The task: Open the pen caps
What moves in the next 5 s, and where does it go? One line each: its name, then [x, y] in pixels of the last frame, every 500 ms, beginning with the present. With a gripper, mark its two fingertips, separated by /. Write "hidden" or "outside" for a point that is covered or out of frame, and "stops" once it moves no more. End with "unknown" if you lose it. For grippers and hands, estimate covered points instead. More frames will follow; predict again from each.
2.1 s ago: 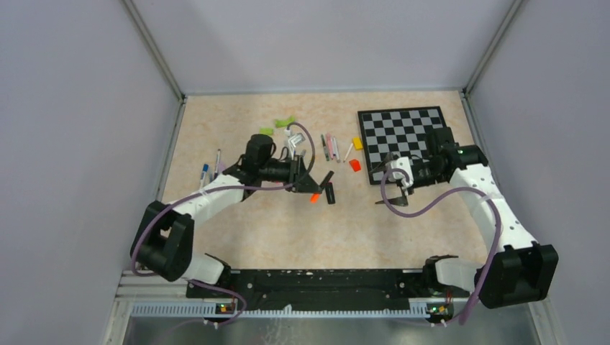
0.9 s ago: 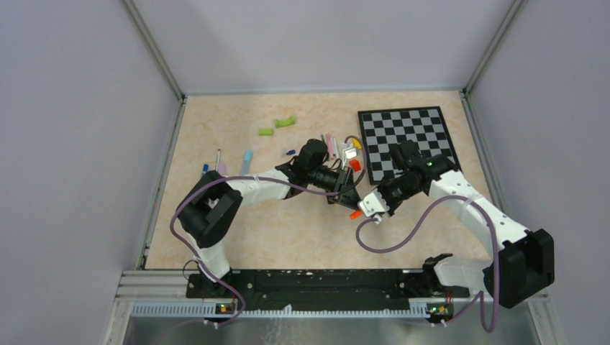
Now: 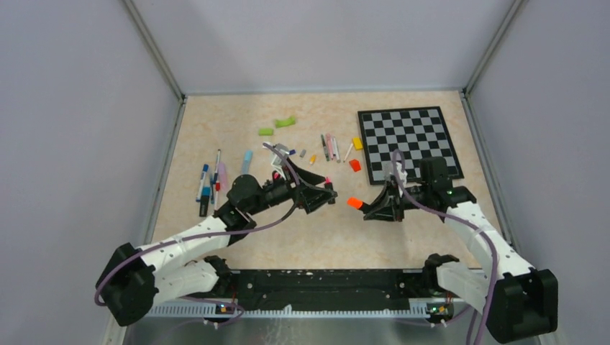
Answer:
black highlighter with orange tip: [367, 209] [363, 203] [362, 201] [357, 204] [355, 195] [349, 185] [343, 192] stops
orange highlighter cap: [355, 203] [354, 194] [353, 191] [338, 182] [301, 159] hidden hidden hidden [286, 181] [285, 185] [286, 186]
robot's left gripper: [327, 179]/[337, 192] [344, 186]/[351, 194] [358, 191]/[360, 194] [349, 191]/[350, 192] [304, 151]/[305, 151] [291, 179]/[292, 179] [284, 184]/[286, 184] [288, 173]/[289, 173] [287, 180]/[289, 180] [284, 181]/[294, 181] [267, 166]/[286, 168]
robot's right gripper: [364, 215]/[363, 213] [360, 211]/[359, 210] [359, 209]/[359, 208] [355, 212]/[354, 211] [353, 210]/[353, 209] [349, 194]/[350, 193] [338, 199]/[345, 198] [350, 201]/[358, 189] [363, 204]/[370, 190] stops

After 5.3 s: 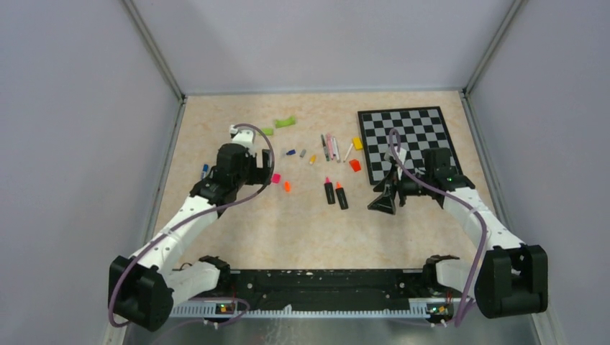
light blue highlighter: hidden [245, 168] [245, 168] [245, 168] [245, 168] [249, 170] [267, 170] [312, 171] [344, 170] [349, 171] [351, 178]
light blue highlighter cap: hidden [248, 156] hidden hidden [249, 156] [252, 156] [267, 153] [309, 153] [339, 152] [340, 156] [341, 164]
robot's left gripper: [242, 167]/[269, 169] [232, 165]/[255, 164] [237, 168]/[254, 167] [242, 168]/[250, 168] [243, 168]/[248, 168] [242, 164]/[247, 164] [264, 168]/[268, 168] [314, 174]/[317, 174] [348, 170]/[352, 169] [350, 174]/[354, 172] [345, 174]/[356, 171]
robot's right gripper: [368, 205]/[373, 190] [369, 205]/[374, 190] [370, 205]/[375, 189] [370, 205]/[375, 189] [370, 205]/[375, 189] [370, 205]/[375, 189] [371, 209]/[375, 193] [361, 202]/[362, 183] [355, 191]/[359, 174] [350, 187]/[354, 179] [349, 183]/[350, 182]

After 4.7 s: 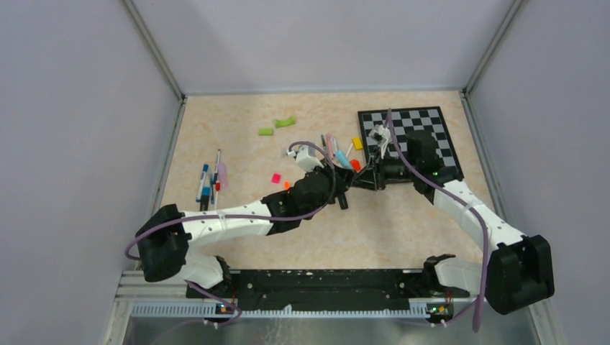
light blue highlighter: [351, 172] [352, 184] [355, 203] [356, 203] [356, 203] [356, 203] [356, 200] [361, 188] [357, 188] [354, 188] [350, 195]
light blue highlighter cap: [340, 157] [342, 170] [347, 190] [346, 191] [347, 191] [333, 161] [310, 124] [304, 161] [299, 189] [296, 194] [296, 195]
robot's left gripper: [351, 173]/[354, 171] [326, 169]/[349, 172] [329, 172]/[340, 187] [350, 189]/[353, 199] [353, 191]/[354, 196] [351, 185]/[352, 187] [314, 117]/[316, 118] [303, 165]/[305, 165] [299, 189]/[301, 189] [297, 191]/[300, 191] [295, 194]/[299, 193]
robot's right gripper: [349, 183]/[350, 181] [352, 193]/[353, 192] [357, 212]/[356, 211] [357, 214]/[357, 212] [357, 213]/[357, 212] [356, 211]/[356, 210] [356, 211]/[356, 210] [363, 199]/[364, 199] [358, 199]/[359, 199] [354, 199]/[356, 199] [351, 201]/[355, 201]

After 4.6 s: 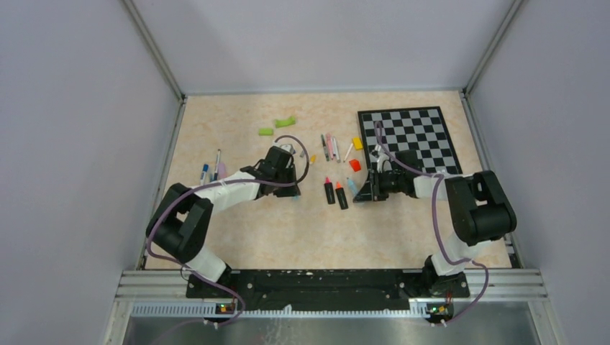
lilac highlighter: [223, 178] [223, 178] [223, 178] hidden hidden [223, 178] hidden hidden hidden hidden [277, 180]
lilac highlighter cap: [222, 167] [222, 167] [222, 167] [222, 167] hidden hidden hidden hidden hidden hidden [277, 164]
robot's left gripper: [296, 193]/[299, 193] [294, 192]/[300, 192] [292, 191]/[300, 191] [282, 177]/[296, 178] [239, 167]/[265, 167] [222, 180]/[241, 177] [218, 183]/[233, 181] [222, 182]/[233, 180] [226, 178]/[230, 177] [241, 174]/[245, 173] [275, 181]/[277, 181]
robot's right gripper: [353, 200]/[355, 200] [351, 201]/[355, 201] [353, 200]/[359, 198] [360, 203]/[364, 195] [363, 199]/[367, 190] [363, 199]/[367, 190] [363, 199]/[367, 190] [363, 199]/[367, 190] [363, 199]/[367, 190] [366, 201]/[369, 191] [370, 214]/[371, 201]

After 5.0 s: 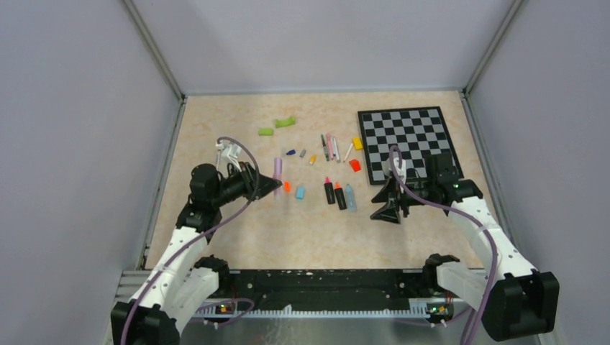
lilac highlighter: [277, 180] [308, 192] [331, 195] [347, 190] [353, 183] [355, 181] [353, 180] [354, 186] [356, 192] stops
lilac highlighter cap: [277, 164] [310, 172] [332, 174] [345, 170] [348, 167] [348, 167] [345, 165] [347, 171] [349, 176] stops
robot's left gripper: [278, 181]/[281, 182] [310, 191]/[311, 192] [340, 198]/[342, 199] [346, 188]/[349, 188] [353, 183]/[357, 182] [352, 183]/[356, 182] [352, 182]/[356, 181] [325, 179]/[347, 183] [319, 173]/[331, 184] [349, 178]/[353, 186] [356, 177]/[358, 181]
robot's right gripper: [370, 215]/[371, 201] [369, 220]/[369, 207] [362, 214]/[361, 203] [356, 208]/[356, 197] [352, 199]/[354, 190] [350, 195]/[353, 190] [350, 193]/[350, 193] [353, 200]/[353, 199] [356, 206]/[356, 205] stops

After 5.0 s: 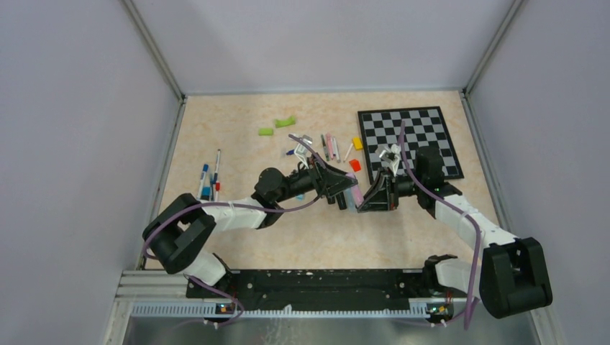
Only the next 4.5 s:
lilac highlighter cap: [351, 178] [353, 178] [338, 138] [312, 146] [309, 177] [314, 197] stops
robot's left gripper: [356, 177]/[358, 181] [357, 178]/[358, 179] [343, 140]/[344, 141] [301, 105]/[303, 107] [304, 180]/[307, 180] [316, 197]/[319, 197] [313, 194]/[317, 194] [306, 191]/[315, 193] [298, 176]/[312, 180] [239, 163]/[265, 164]
robot's right gripper: [357, 207]/[356, 206] [357, 207]/[356, 206] [355, 203]/[354, 202] [359, 202]/[360, 201] [363, 202]/[364, 202] [362, 210]/[363, 210] [359, 208]/[364, 208] [361, 199]/[369, 195] [368, 198]/[374, 193] [371, 197]/[376, 190]

